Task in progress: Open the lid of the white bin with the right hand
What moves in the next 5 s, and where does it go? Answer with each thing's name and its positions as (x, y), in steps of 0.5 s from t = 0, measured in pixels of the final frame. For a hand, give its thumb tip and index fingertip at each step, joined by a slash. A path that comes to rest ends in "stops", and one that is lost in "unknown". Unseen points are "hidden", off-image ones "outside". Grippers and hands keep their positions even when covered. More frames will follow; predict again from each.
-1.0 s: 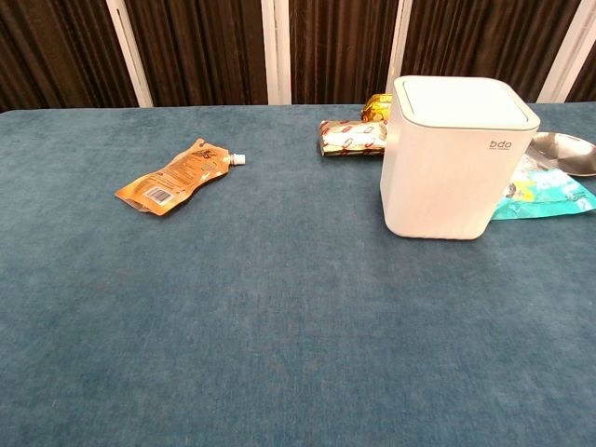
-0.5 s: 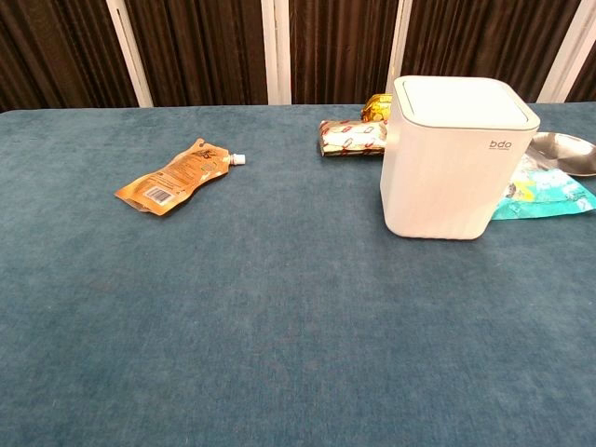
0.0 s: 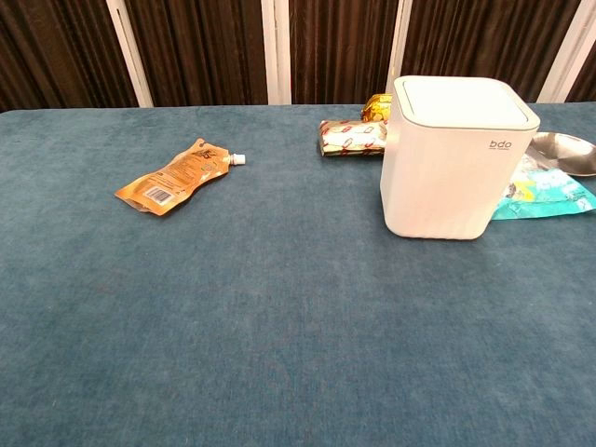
white bin lid: (465, 101) (465, 101) (465, 101) (465, 101) (465, 101) (465, 103) (465, 99) (460, 54) stops
right robot hand: outside outside (594, 63)/(548, 57) (534, 85)/(477, 84) (510, 106)/(455, 107) (515, 112)/(462, 115) (517, 103)/(465, 108) outside outside outside outside

